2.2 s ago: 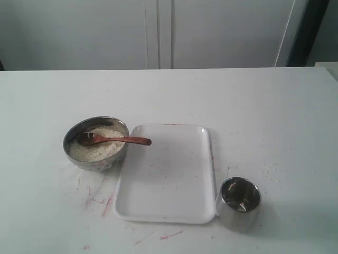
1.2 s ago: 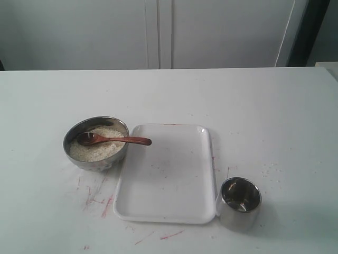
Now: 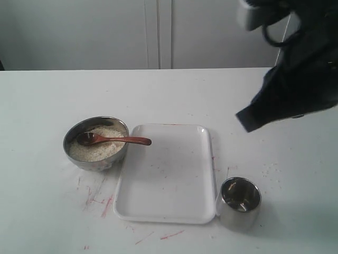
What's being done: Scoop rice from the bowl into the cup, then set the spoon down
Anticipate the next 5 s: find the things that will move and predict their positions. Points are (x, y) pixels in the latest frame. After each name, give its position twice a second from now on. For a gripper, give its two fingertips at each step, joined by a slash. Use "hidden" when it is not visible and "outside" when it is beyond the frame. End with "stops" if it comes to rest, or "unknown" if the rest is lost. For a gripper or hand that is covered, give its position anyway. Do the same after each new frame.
brown wooden spoon: (114, 140) (114, 140) (114, 140) (114, 140) (114, 140) (114, 140) (114, 140) (114, 140) (116, 135) (110, 123) hidden
robot's right gripper: (257, 108)/(257, 108) (158, 138)/(158, 138) (134, 137)/(134, 137) (105, 129)/(124, 108) (133, 139)/(149, 121) (131, 155)/(146, 137) (128, 153)/(142, 137) (130, 154)/(141, 141) (134, 152)/(139, 146) (135, 134)/(141, 127) (134, 118)/(137, 106)

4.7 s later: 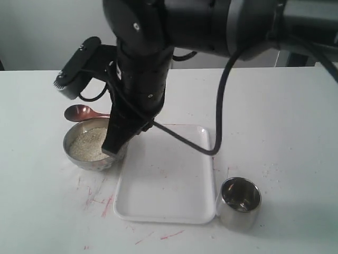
brown wooden spoon: (106, 116) hidden hidden hidden hidden hidden hidden hidden (109, 147) (105, 143) (105, 121)
robot's right gripper: (134, 131)/(139, 121) (141, 109)/(142, 97) (145, 126)/(144, 116) (151, 128)/(150, 119) (147, 126)/(146, 117) (148, 127)/(147, 118) (148, 135)/(148, 126) (139, 145)/(140, 136) (130, 154)/(134, 145) (124, 155)/(129, 147) (122, 136)/(127, 128)

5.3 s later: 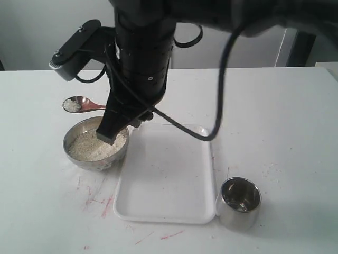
brown wooden spoon: (105, 108) (163, 128) (222, 149) (265, 187) (291, 202) (295, 201) (289, 198) (288, 193) (288, 186) (290, 182) (291, 180)
robot's right gripper: (133, 123)/(139, 114) (188, 121)/(195, 109) (273, 190)/(280, 176) (317, 248)/(324, 234) outside outside (334, 233)/outside (337, 220)/outside outside outside outside

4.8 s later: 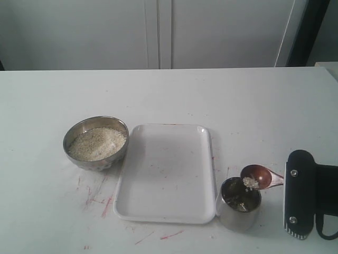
brown wooden spoon: (290, 182) (292, 178) (292, 167) (286, 164) (273, 141) (237, 137) (173, 114) hidden hidden hidden hidden
robot's right gripper: outside outside outside outside (313, 166)/(325, 157) (267, 203)/(281, 199) (168, 138)/(181, 138) (151, 158)/(162, 158) (154, 183)/(163, 183) (151, 190)/(161, 190) (161, 186)/(171, 187)

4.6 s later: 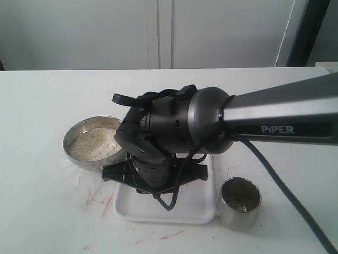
robot's right gripper: (151, 189)/(161, 189) (162, 190)/(172, 190) (159, 194)/(168, 194) (155, 189)/(170, 189) (176, 137)/(188, 134) (273, 101)/(273, 101) (322, 198)/(322, 198) (317, 128)/(317, 128) outside outside outside

